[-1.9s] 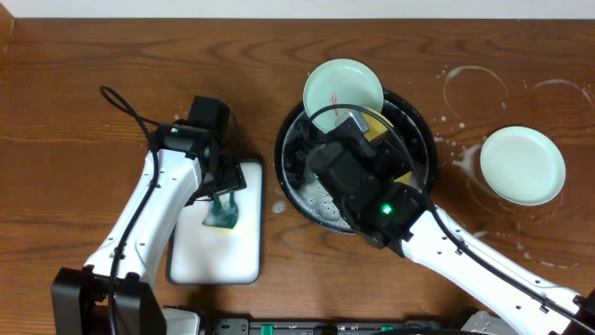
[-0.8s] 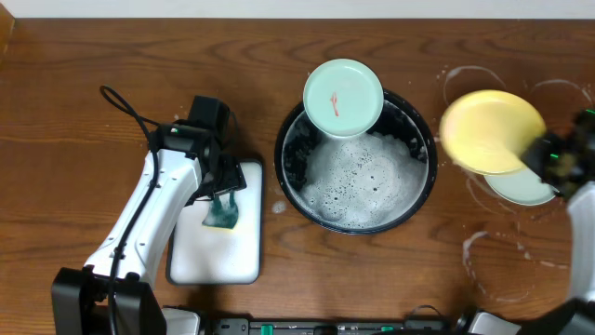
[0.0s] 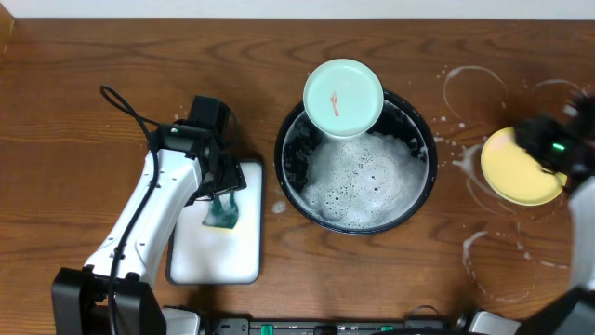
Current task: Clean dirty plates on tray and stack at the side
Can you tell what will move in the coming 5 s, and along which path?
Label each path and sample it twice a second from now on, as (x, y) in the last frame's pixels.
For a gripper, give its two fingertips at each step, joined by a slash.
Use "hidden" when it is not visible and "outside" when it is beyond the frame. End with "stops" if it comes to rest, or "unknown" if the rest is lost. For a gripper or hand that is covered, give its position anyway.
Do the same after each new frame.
pale green plate: (343, 98) (343, 98) (344, 104) (356, 138) (363, 160) (363, 165) stops
robot's left gripper: (198, 192)/(234, 182) (198, 192)/(234, 182) (198, 192)/(234, 182) (198, 192)/(234, 182) (198, 192)/(234, 182) (198, 192)/(234, 182) (200, 187)/(235, 175) (213, 195)/(225, 191) (221, 187)/(224, 186) (206, 190)/(228, 185) (220, 211)/(222, 211)
robot's right gripper: (510, 121)/(526, 134) (371, 99)/(392, 98) (382, 108)/(384, 108) (398, 133)/(398, 133) (394, 157)/(410, 162) (396, 155)/(409, 153) (400, 161)/(400, 161) stops

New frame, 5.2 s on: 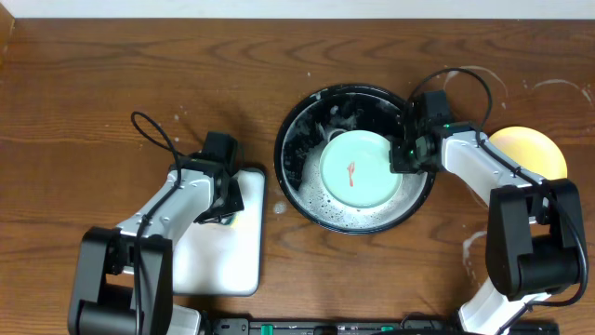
green and yellow sponge: (220, 211) (222, 213) (225, 215) (227, 214) (221, 216) (224, 214) (238, 203) (347, 173) (363, 180) (342, 179) (362, 183)
rectangular tray of white foam: (216, 231) (217, 233) (217, 235) (215, 239) (209, 248) stops
robot's left gripper: (220, 211)/(223, 210) (208, 206)/(230, 201) (213, 202)/(234, 198) (218, 207)/(230, 205) (215, 200)/(220, 199) (213, 208)/(218, 207) (241, 187)/(246, 186) (354, 158)/(358, 158) (358, 171)/(362, 170) (333, 165)/(338, 165) (371, 175)/(376, 175)

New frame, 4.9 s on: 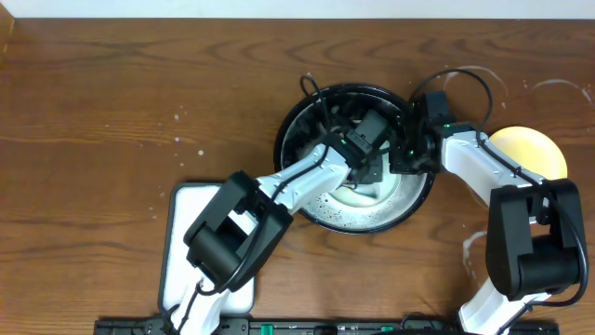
green and yellow sponge: (366, 185) (345, 173) (325, 162) (281, 171) (222, 211) (207, 236) stops
robot's left gripper: (366, 172)/(371, 172) (345, 167)/(350, 168) (320, 148)/(325, 149) (277, 141)/(283, 141) (215, 198)/(221, 197) (194, 219)/(229, 210) (180, 203)/(219, 190) stops
robot's right gripper: (397, 163)/(397, 163) (397, 164)/(397, 164) (393, 165)/(393, 165) (393, 165)/(393, 165) (393, 165)/(393, 165) (393, 164)/(393, 164) (394, 167)/(394, 167) (403, 143)/(403, 143) (396, 156)/(403, 156) (392, 159)/(396, 159) (393, 154)/(399, 154)

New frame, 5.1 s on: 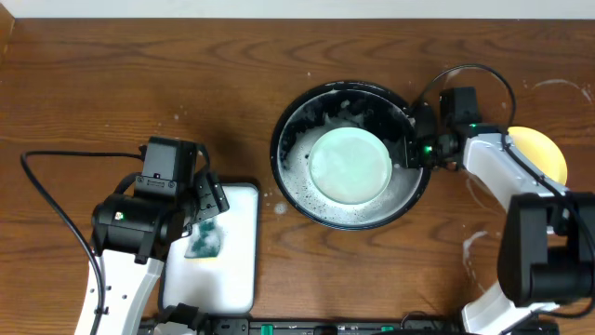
pale green plate: (350, 166) (360, 155) (371, 145) (379, 149) (387, 152) (391, 150) (391, 148) (390, 146) (390, 145) stops
robot's right gripper: (390, 155)/(396, 154) (391, 159)/(391, 159) (414, 131)/(414, 131) (409, 125)/(409, 125) (403, 126)/(403, 126) (405, 118)/(405, 118) (404, 117)/(404, 117) (404, 113)/(404, 113) (405, 113)/(405, 113) stops

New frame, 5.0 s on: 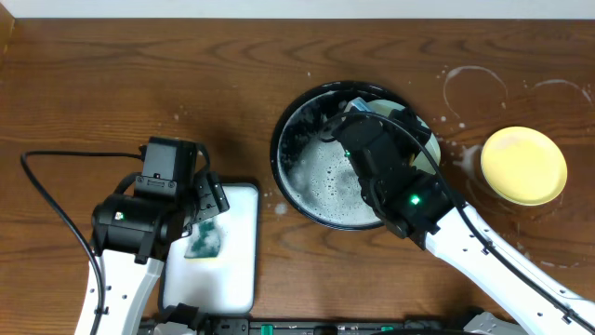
pale green plate: (394, 143) (394, 143) (392, 143) (392, 145) (417, 142) (490, 127) (507, 144) (523, 160) stops
robot's right gripper: (409, 112)/(409, 112) (409, 112)/(409, 112) (408, 109)/(408, 109) (421, 124)/(421, 124) (449, 135)/(449, 135) (548, 159)/(548, 159) (551, 168)/(564, 189) (465, 134)/(494, 141) (414, 168)/(456, 159) (418, 188)/(471, 157) (408, 213)/(457, 188)

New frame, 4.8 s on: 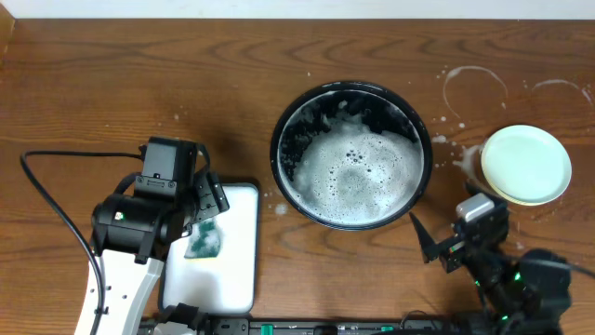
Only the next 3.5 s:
robot's left gripper: (179, 200)/(219, 187) (179, 200)/(219, 187) (179, 200)/(219, 187) (179, 200)/(219, 186) (152, 180)/(189, 164) (157, 195)/(191, 184) (163, 195)/(196, 185) (164, 195)/(197, 185)

